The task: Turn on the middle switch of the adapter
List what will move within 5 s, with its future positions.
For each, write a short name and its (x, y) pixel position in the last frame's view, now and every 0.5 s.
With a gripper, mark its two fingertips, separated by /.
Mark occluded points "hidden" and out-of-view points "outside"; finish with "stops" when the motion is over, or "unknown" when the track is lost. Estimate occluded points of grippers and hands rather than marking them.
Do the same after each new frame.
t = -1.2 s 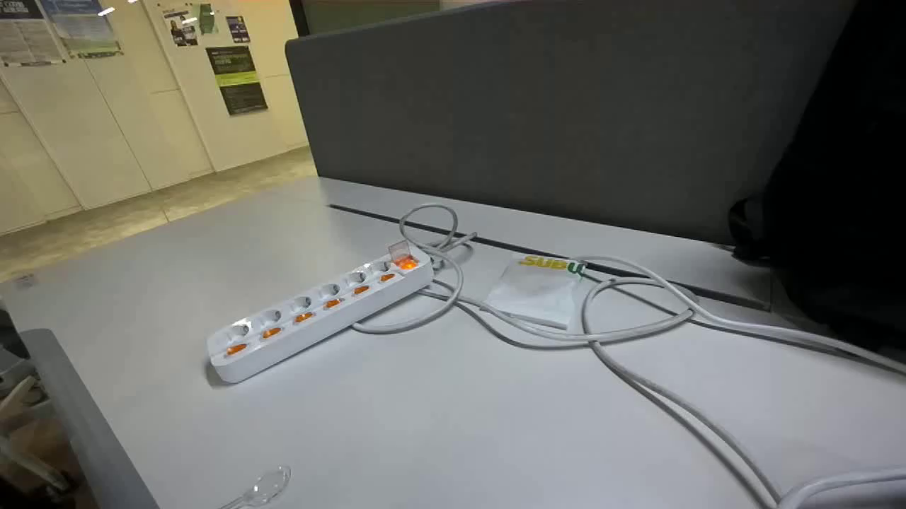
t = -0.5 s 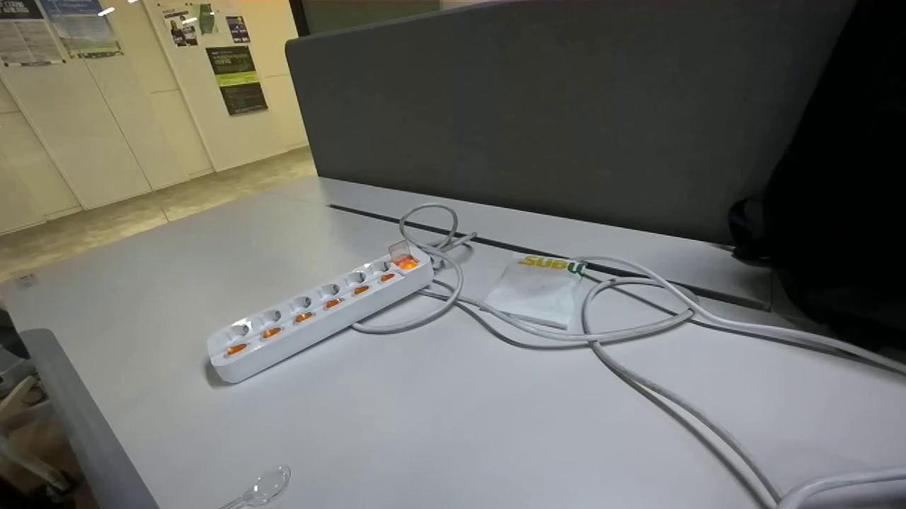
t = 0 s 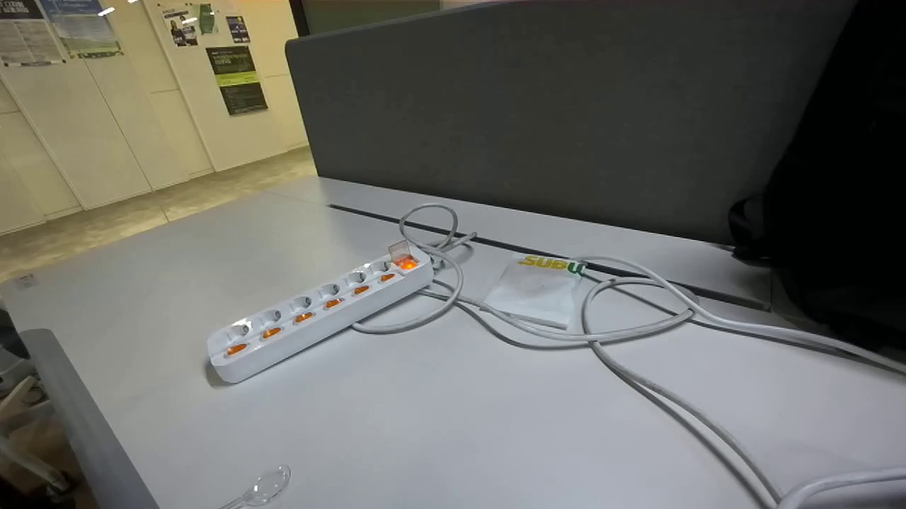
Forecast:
gripper: outside outside (344, 132)/(313, 131) (326, 203)/(325, 202) (326, 243)/(325, 243) (328, 240)/(328, 240) (335, 245)/(335, 245) (336, 268)/(336, 268) (332, 286)/(331, 286) (326, 298)/(325, 298) (324, 307)/(324, 307)

